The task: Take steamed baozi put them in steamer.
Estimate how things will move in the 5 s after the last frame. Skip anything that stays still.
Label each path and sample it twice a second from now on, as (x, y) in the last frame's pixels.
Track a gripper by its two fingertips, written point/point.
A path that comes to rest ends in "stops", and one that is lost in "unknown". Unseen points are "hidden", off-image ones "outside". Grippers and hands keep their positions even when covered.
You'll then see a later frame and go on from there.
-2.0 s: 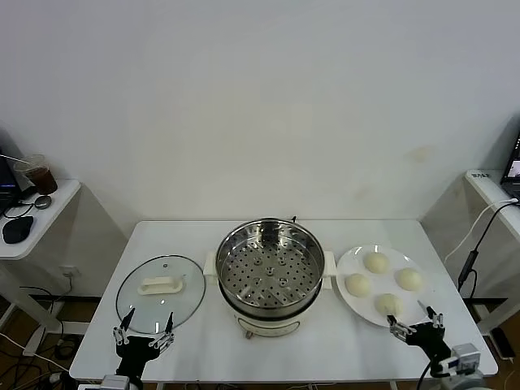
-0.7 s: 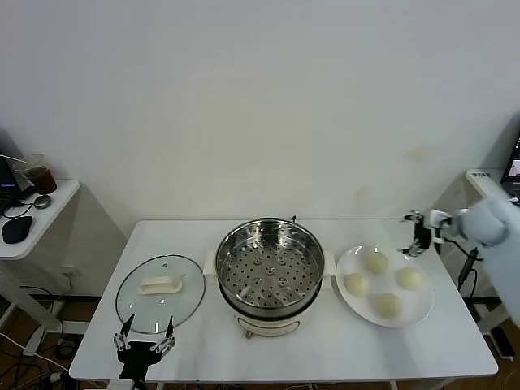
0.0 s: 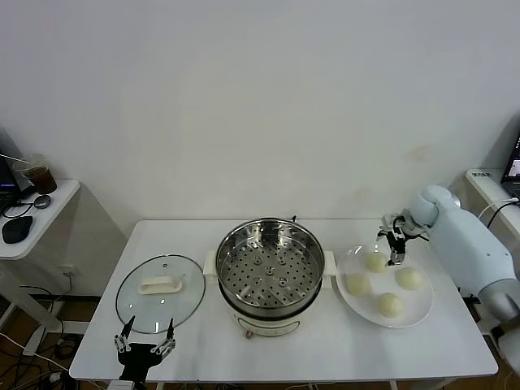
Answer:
white baozi: (376, 262) (376, 262) (376, 261) (375, 260) (377, 254) (355, 220) (328, 218) (301, 226) (274, 233) (266, 241) (266, 245)
robot's left gripper: (134, 314)/(171, 317) (135, 316)/(172, 318) (137, 317)/(173, 320) (138, 318)/(174, 321) (141, 315)/(177, 318) (136, 306)/(173, 308) (134, 304)/(172, 306) (129, 306)/(168, 307) stops
robot's right gripper: (377, 244)/(386, 269) (376, 249)/(385, 273) (376, 251)/(383, 275) (375, 253)/(380, 272) (378, 248)/(381, 261) (343, 204)/(347, 218) (283, 184)/(293, 197) (260, 211)/(275, 219) (260, 236)/(276, 240) (259, 244)/(274, 248) (255, 244)/(277, 251)

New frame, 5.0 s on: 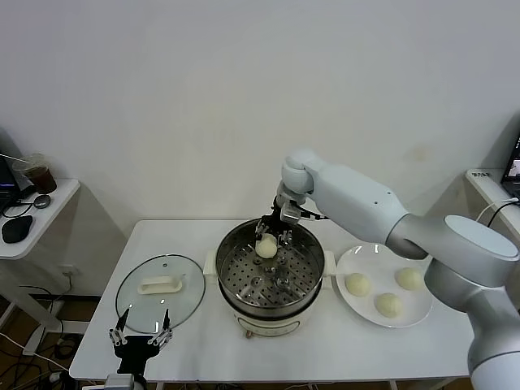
white baozi: (357, 284) (357, 284) (357, 284) (357, 284) (357, 284) (357, 284) (357, 284) (357, 284) (357, 280) (357, 255) (321, 230)
robot's right gripper: (255, 244)/(277, 251) (251, 232)/(279, 242) (281, 187)/(298, 214) (352, 210)/(359, 239) (366, 254)/(372, 282) (361, 268)/(369, 294) (356, 272)/(363, 298) (354, 274)/(360, 300) (356, 277)/(359, 290) (356, 247)/(359, 260) (313, 223)/(317, 238)

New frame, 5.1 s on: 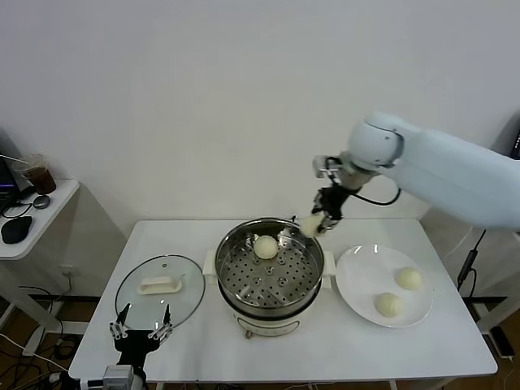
white baozi: (312, 225) (264, 243) (245, 260) (239, 268) stops
robot's left gripper: (129, 302)/(167, 303) (129, 298)/(168, 298) (129, 297)/(168, 297) (132, 297)/(170, 297) (131, 297)/(169, 297) (131, 300)/(169, 300) (129, 307)/(167, 307) (129, 312)/(166, 311) stops
robot's right gripper: (301, 226)/(305, 241) (258, 246)/(261, 260) (243, 258)/(245, 272) (238, 254)/(241, 282) (257, 237)/(263, 266) (336, 236)/(345, 267) (389, 280)/(400, 312) (404, 292)/(415, 323) (395, 289)/(405, 319) (386, 291)/(395, 319) (384, 293)/(393, 321)

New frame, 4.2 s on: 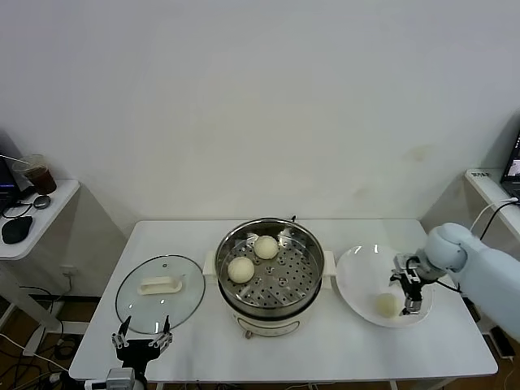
white baozi: (389, 305) (389, 304) (390, 303) (390, 301) (348, 258) (306, 215) (271, 236) (267, 268) (265, 292) (264, 295) (262, 296)
robot's left gripper: (130, 314)/(167, 314) (130, 314)/(166, 314) (130, 314)/(166, 314) (132, 313)/(168, 313) (132, 306)/(169, 305) (131, 301)/(168, 300) stops
robot's right gripper: (389, 289)/(398, 318) (384, 292)/(393, 320) (385, 296)/(393, 321) (387, 296)/(392, 314) (362, 250)/(367, 267) (296, 212)/(306, 229) (261, 239)/(280, 248) (254, 281)/(275, 282) (254, 298)/(275, 297) (249, 296)/(284, 294) (266, 252)/(299, 266)

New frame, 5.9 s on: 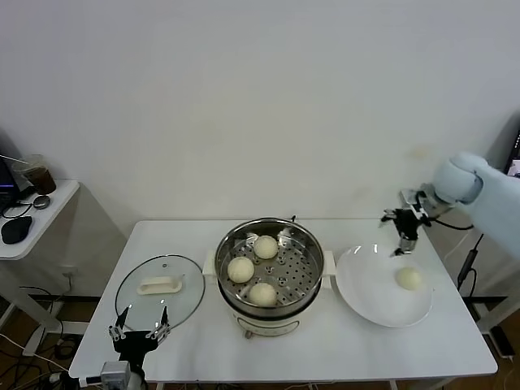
white baozi: (409, 279) (409, 279) (409, 279) (409, 279) (410, 278) (409, 274) (384, 240) (334, 225) (313, 234) (300, 249) (290, 261)
robot's left gripper: (127, 305)/(165, 304) (128, 310)/(165, 309) (128, 312)/(165, 311) (128, 312)/(165, 311) (129, 312)/(166, 312) (133, 311)/(169, 311) (135, 302)/(172, 302) (134, 293)/(172, 293) stops
robot's right gripper: (384, 234)/(394, 262) (407, 259)/(416, 287) (407, 265)/(416, 291) (407, 268)/(416, 294) (408, 269)/(416, 294) (408, 270)/(413, 287) (385, 237)/(388, 252) (331, 218)/(334, 235) (304, 235)/(308, 252) (293, 248)/(296, 265) (293, 256)/(296, 272)

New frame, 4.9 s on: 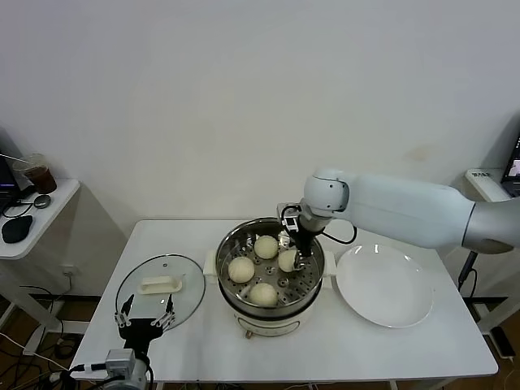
robot's left gripper: (132, 293)/(170, 293) (134, 292)/(171, 292) (129, 294)/(166, 293) (128, 295)/(166, 293) (119, 285)/(158, 283) (110, 258)/(145, 269) (145, 262)/(153, 280) (152, 268)/(156, 285) (152, 267)/(154, 286) (152, 264)/(155, 282) (151, 260)/(154, 279)
robot's right gripper: (292, 256)/(295, 272) (292, 248)/(297, 274) (292, 219)/(296, 249) (312, 145)/(296, 174) (390, 153)/(359, 162) (415, 238)/(385, 236) (424, 269)/(393, 265) (422, 278)/(391, 274) (420, 282)/(390, 277) stops

